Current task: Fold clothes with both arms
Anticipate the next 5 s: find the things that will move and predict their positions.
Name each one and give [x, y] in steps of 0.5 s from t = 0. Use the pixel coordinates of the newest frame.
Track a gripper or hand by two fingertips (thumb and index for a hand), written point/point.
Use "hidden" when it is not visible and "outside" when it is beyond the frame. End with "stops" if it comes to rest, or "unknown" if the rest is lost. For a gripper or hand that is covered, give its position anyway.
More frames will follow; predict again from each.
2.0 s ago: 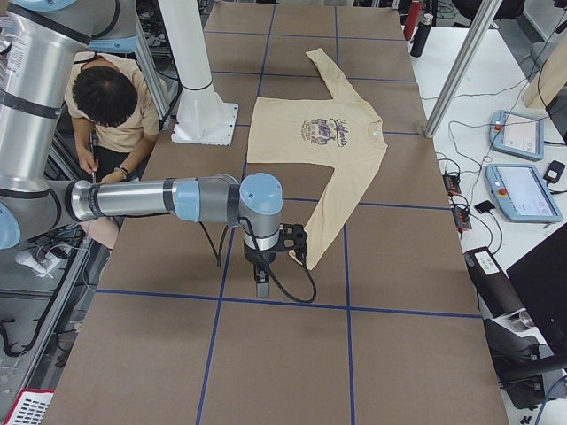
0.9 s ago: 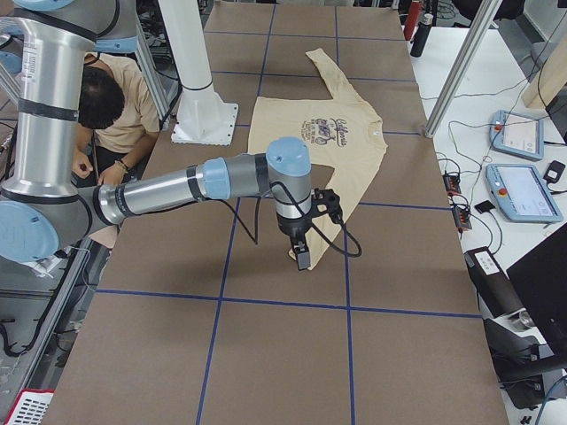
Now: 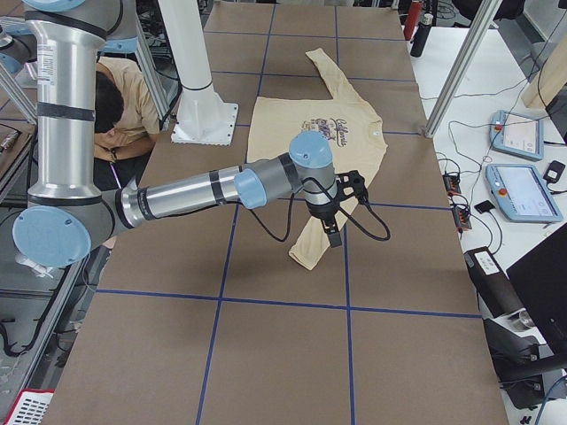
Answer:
long reacher grabber tool: [116, 179] [117, 181] [117, 183] [118, 184] hidden hidden hidden hidden hidden hidden [97, 191]
hand on the left: [114, 157]/[111, 160] outside outside outside outside outside outside outside outside outside [94, 178]/[92, 184]
robot's right gripper: [326, 218]/[335, 245] [324, 214]/[326, 239] [315, 233]/[316, 255] [311, 243]/[312, 261] [310, 251]/[311, 268] [310, 255]/[310, 270] [309, 258]/[309, 272] [308, 260]/[309, 271] [309, 265]/[309, 266] [316, 241]/[316, 241] [344, 179]/[344, 179]

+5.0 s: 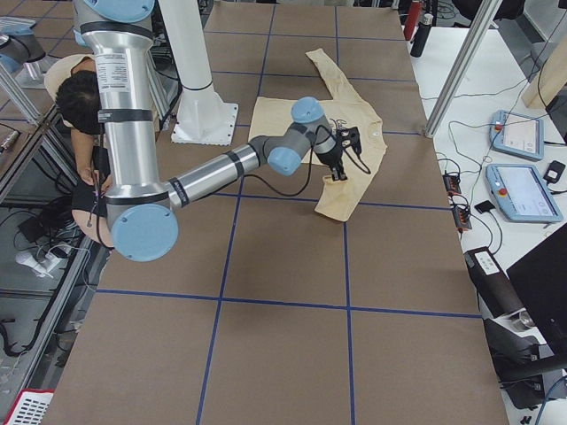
pale yellow long-sleeve shirt: [323, 137] [322, 133] [320, 128] [319, 127] stops
hand on the left: [94, 178]/[92, 184] [95, 180]/[93, 187] [96, 183]/[95, 189] [97, 175]/[94, 182] [98, 166]/[94, 173] [99, 156]/[93, 163] [102, 156]/[96, 164] [99, 153]/[94, 160] [95, 150]/[92, 155] outside outside
robot's left gripper: outside outside outside outside outside outside/[340, 5] [338, 14]/[328, 23] [323, 31]/[315, 40] [318, 41]/[311, 49] [314, 49]/[308, 56] [312, 52]/[307, 58]
robot's right gripper: [345, 177]/[345, 178] [359, 118]/[359, 118] [359, 89]/[359, 90] [357, 75]/[357, 76] [358, 58]/[355, 68] [365, 58]/[360, 70] [365, 90]/[364, 104] [347, 131]/[351, 149] [333, 164]/[338, 186] [330, 168]/[335, 191] [330, 168]/[335, 191]

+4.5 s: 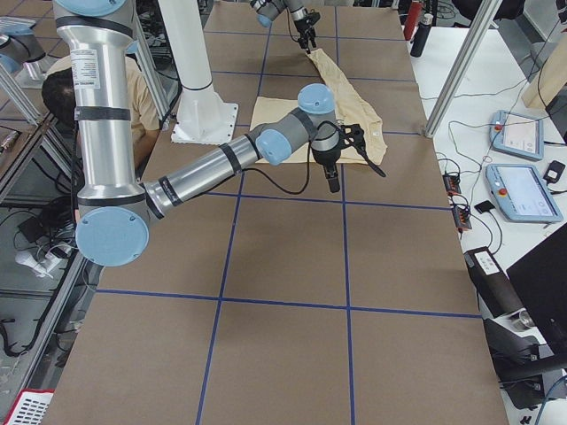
robot's left gripper: [314, 49]/[308, 55] [312, 52]/[307, 58] [311, 53]/[307, 58] [310, 54]/[307, 57] [310, 54]/[307, 57] [309, 55]/[309, 55] [321, 51]/[321, 51] [344, 50]/[344, 50] [353, 55]/[353, 55] [354, 86]/[354, 86] [351, 120]/[351, 121]

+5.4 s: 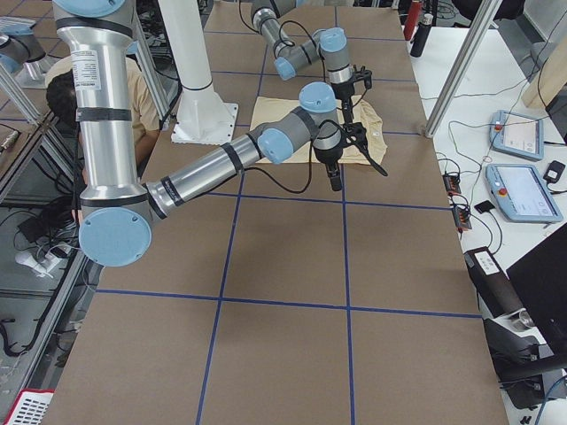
robot's left gripper: [351, 122]/[351, 131] [345, 116]/[340, 128] [322, 95]/[314, 103] [304, 71]/[297, 78] [283, 78]/[279, 86] [268, 85]/[265, 94] [261, 93]/[259, 99] [260, 96]/[259, 100] stops
robot's right gripper: [332, 166]/[338, 189] [334, 160]/[337, 183] [320, 143]/[320, 165] [295, 134]/[292, 153] [273, 137]/[267, 155] [267, 138]/[261, 155] stops

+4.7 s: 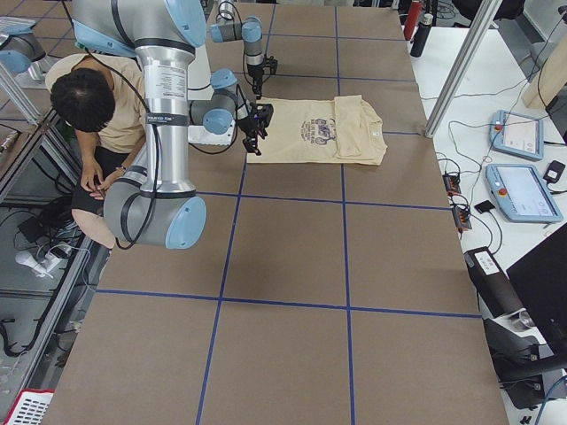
robot's right gripper: [265, 137]/[260, 155] [265, 137]/[260, 155] [260, 137]/[254, 154] [257, 144]/[252, 157] [255, 155]/[252, 162] [254, 156]/[252, 163] [253, 158]/[251, 164] [253, 159]/[250, 165] stops

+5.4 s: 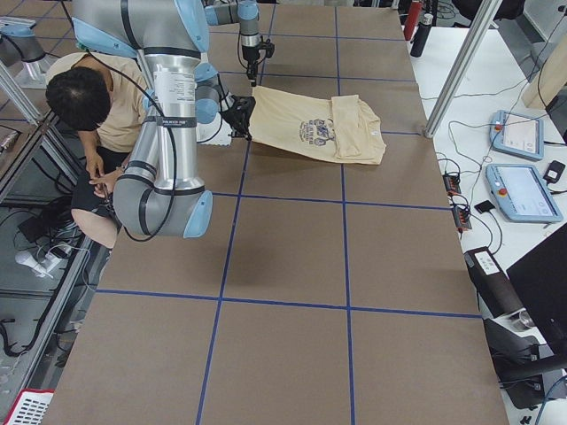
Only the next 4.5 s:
pale yellow long-sleeve shirt: [316, 127] [305, 127] [294, 127] [294, 127] [302, 127] [306, 128] [308, 130] stops
robot's left gripper: [254, 87]/[254, 88] [237, 52]/[237, 52] [235, 52]/[234, 52] [260, 70]/[260, 70] [294, 63]/[294, 63] [317, 79]/[317, 79] [327, 88]/[327, 88] [330, 85]/[329, 90] [314, 79]/[309, 88] [289, 93]/[285, 101]
robot's right gripper: [250, 141]/[250, 141] [225, 111]/[225, 112] [227, 110]/[227, 111] [264, 112]/[264, 113] [306, 117]/[306, 117] [333, 131]/[332, 131] [347, 145]/[347, 145] [354, 141]/[351, 150] [348, 138]/[346, 155] [347, 138]/[345, 155]

